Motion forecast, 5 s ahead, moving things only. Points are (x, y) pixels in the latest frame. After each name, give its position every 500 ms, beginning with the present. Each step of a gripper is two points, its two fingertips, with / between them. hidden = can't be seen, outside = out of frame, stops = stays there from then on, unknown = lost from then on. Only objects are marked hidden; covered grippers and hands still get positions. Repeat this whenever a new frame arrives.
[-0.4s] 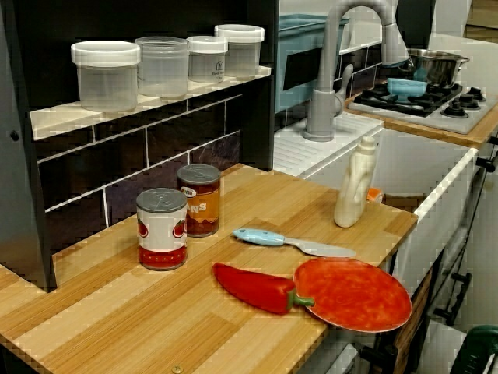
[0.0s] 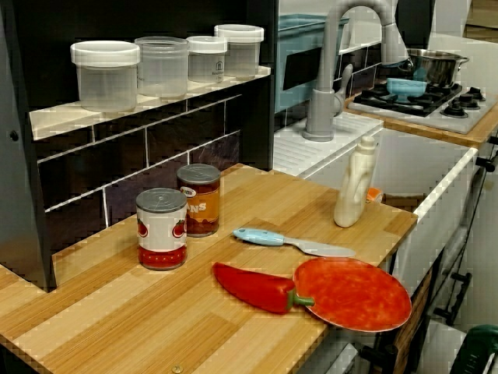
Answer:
black robot gripper: outside outside outside (388, 90)/(434, 88) (372, 102)/(418, 101) (360, 115)/(405, 115) (357, 132)/(403, 133) (354, 150)/(401, 151) (352, 163)/(399, 163) (349, 168)/(396, 167) (347, 174)/(393, 171)

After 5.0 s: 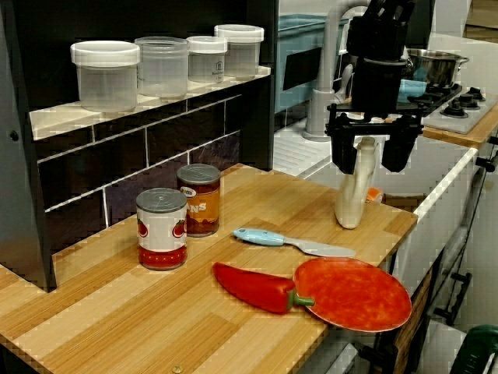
cream plastic bottle: (356, 185) (358, 180) (360, 176) (361, 162) (359, 109) (333, 78) (291, 60) (273, 65) (272, 86) (269, 107) (262, 133)
black robot gripper: (347, 174)/(393, 171) (350, 172)/(390, 169) (353, 169)/(388, 166) (355, 157)/(386, 153) (353, 101)/(384, 98) (327, 68)/(358, 65) (284, 50)/(316, 47) (266, 55)/(298, 52) (264, 75)/(296, 72) (261, 97)/(293, 93) (253, 123)/(286, 120)

